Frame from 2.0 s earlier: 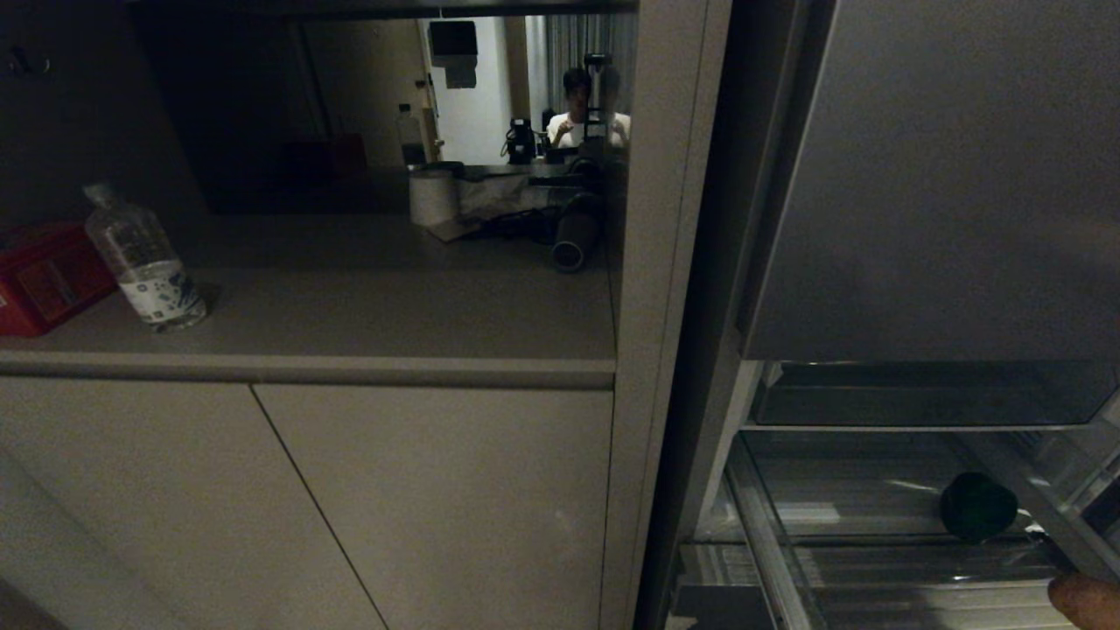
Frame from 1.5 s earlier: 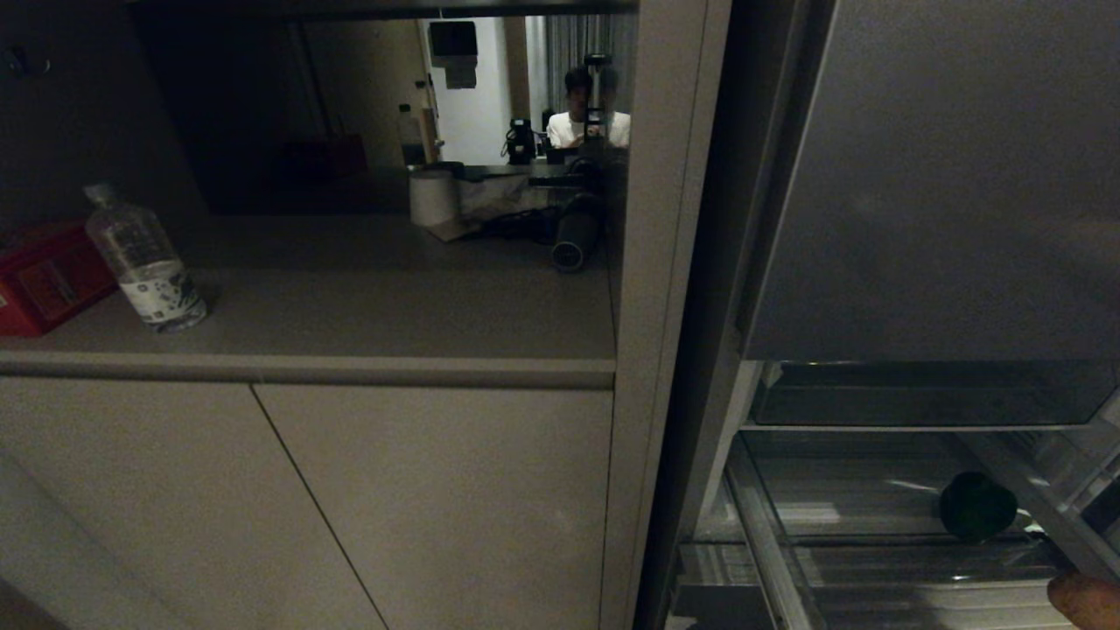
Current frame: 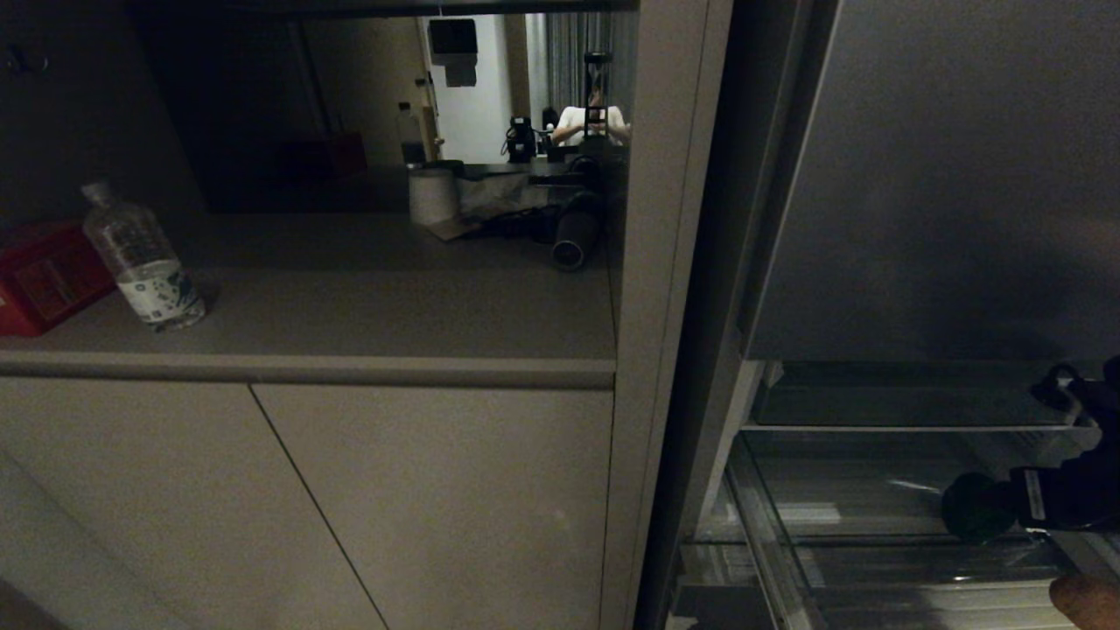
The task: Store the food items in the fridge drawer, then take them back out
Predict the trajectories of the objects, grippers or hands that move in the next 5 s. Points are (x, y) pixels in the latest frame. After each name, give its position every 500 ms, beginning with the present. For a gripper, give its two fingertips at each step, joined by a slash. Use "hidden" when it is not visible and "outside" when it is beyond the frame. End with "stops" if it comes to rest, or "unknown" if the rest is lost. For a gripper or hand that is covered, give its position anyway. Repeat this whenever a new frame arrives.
robot's right gripper: (977, 499)/(1073, 510) (962, 499)/(1064, 510) (961, 508)/(1065, 520) (975, 527)/(1083, 543) (974, 528)/(1079, 546) (954, 510)/(1050, 526) (948, 500)/(1036, 513) (951, 500)/(1037, 511) (941, 492)/(1022, 502) (938, 494)/(1017, 505) (943, 498)/(1005, 505)

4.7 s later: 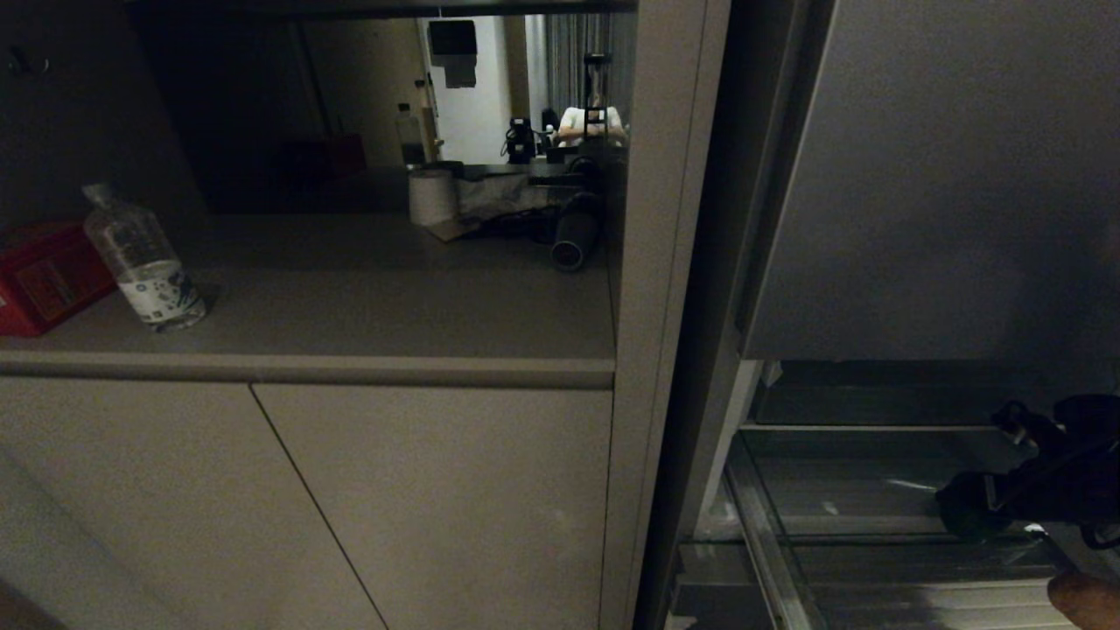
green bell pepper: (975, 506) (978, 507) (982, 509) (1010, 528) (1038, 539) (1074, 540) (1103, 543) (1117, 548) hidden hidden hidden
robot's right gripper: (936, 495)/(1015, 505) (946, 499)/(1001, 505) (955, 504)/(1010, 511) (984, 521)/(1047, 528) (1012, 532)/(1084, 539) (1046, 530)/outside (1076, 523)/outside outside outside outside outside

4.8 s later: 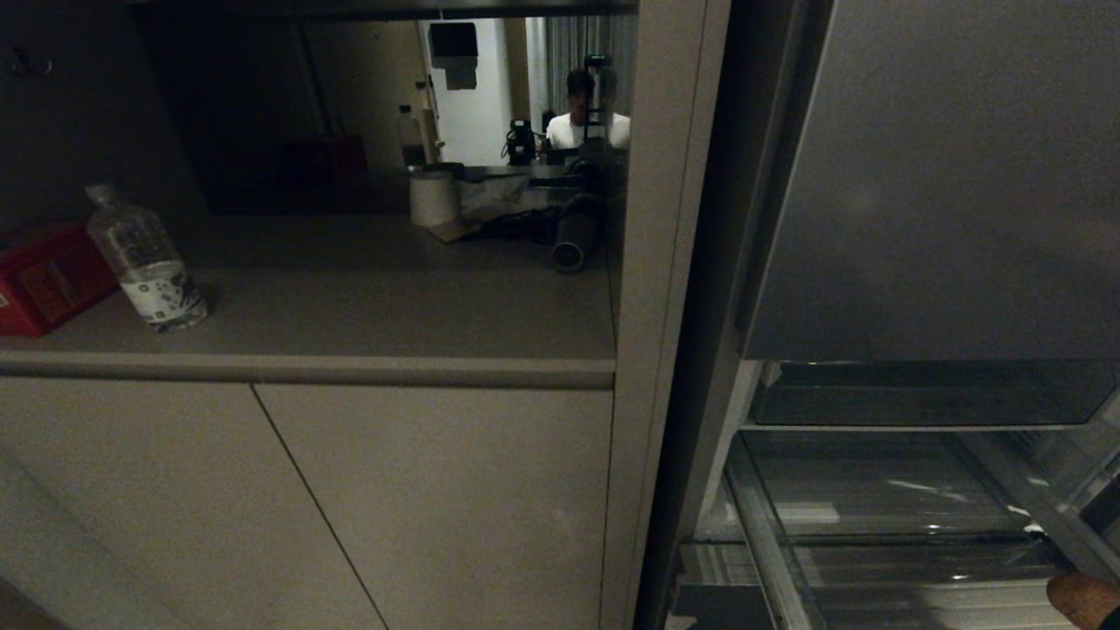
green bell pepper: hidden hidden hidden hidden hidden hidden hidden (1117, 592) (1017, 535) (853, 483) (714, 448)
robot's right gripper: outside outside outside outside outside outside outside outside (1101, 575)/(1041, 454) (852, 559)/(828, 453) (662, 436)/(700, 372)

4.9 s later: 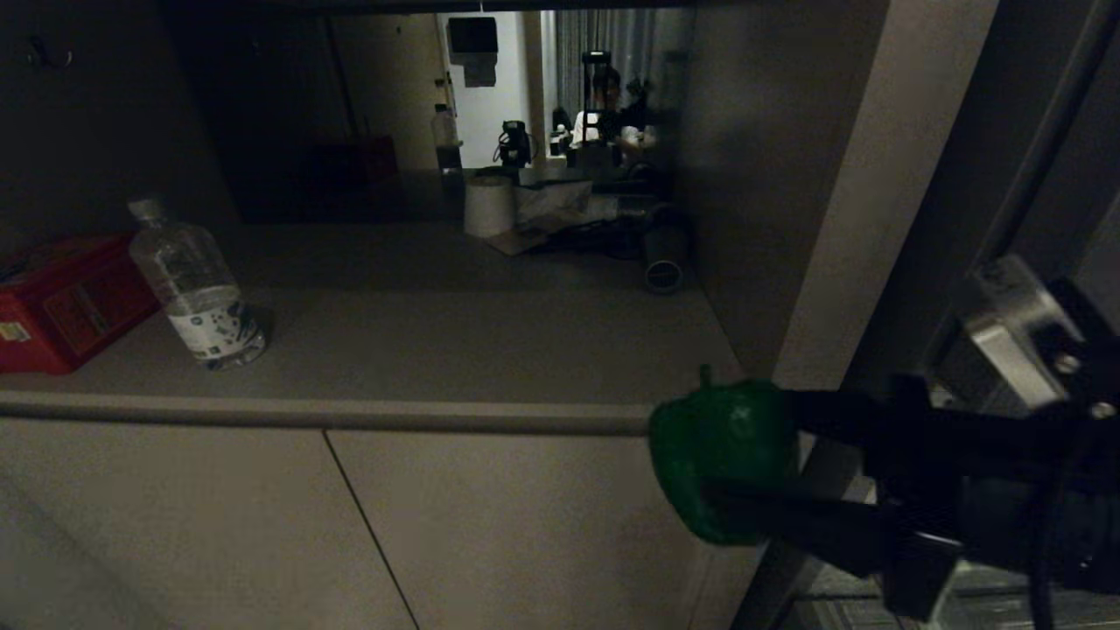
green bell pepper: (725, 462) (685, 410) (645, 358) (608, 310) (617, 313) (621, 315) hidden hidden hidden (642, 315) (642, 315)
robot's right gripper: (719, 486)/(740, 405) (554, 315)/(619, 284) (526, 277)/(590, 263) (579, 287)/(634, 278) (586, 296)/(644, 286) (583, 295)/(657, 283) (591, 273)/(677, 259) (592, 271)/(689, 254) (611, 297)/(663, 284) (786, 402)/(788, 400) outside

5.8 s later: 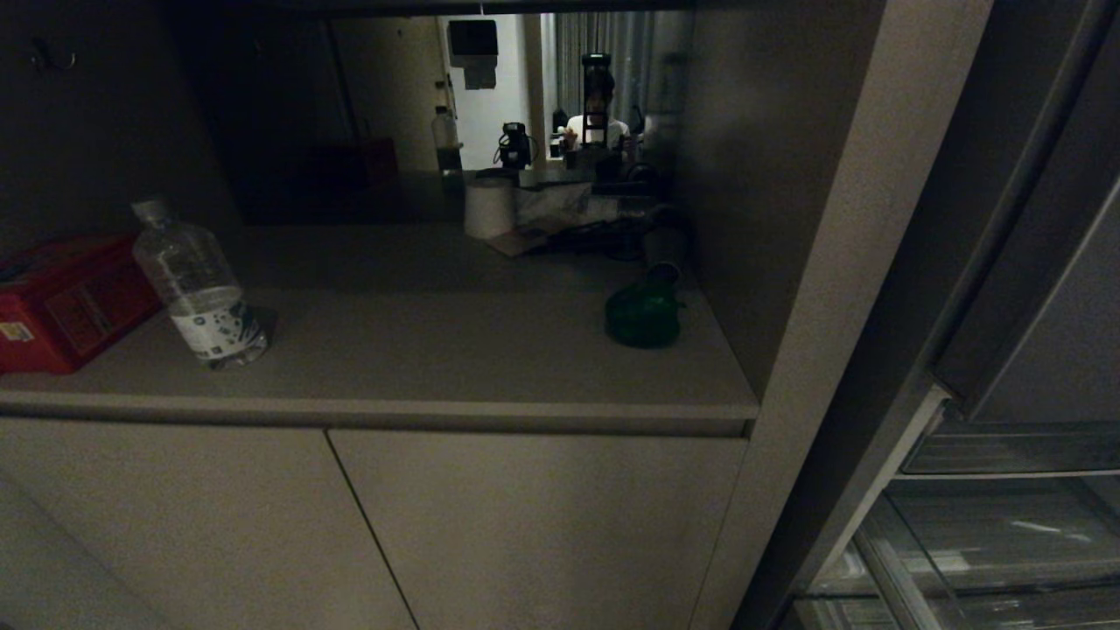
green bell pepper: (642, 315) (642, 315) (609, 316) (573, 317) (537, 319) (515, 322) (509, 322) (469, 324) (389, 323) (347, 322) (347, 322)

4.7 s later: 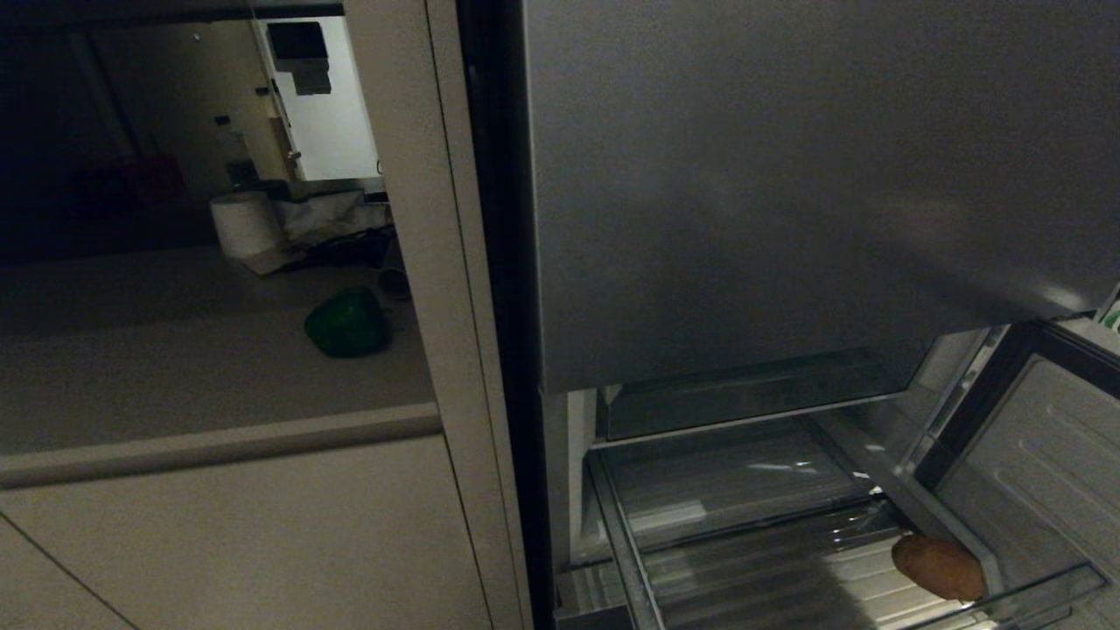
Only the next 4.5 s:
robot's right gripper: outside outside (1017, 528)/(1064, 526) (960, 544)/(1042, 541) (914, 508)/(998, 505) (880, 503)/(958, 498) (868, 522)/(944, 516) (864, 536)/(941, 530) (878, 552)/(959, 544) (886, 563)/(968, 551)

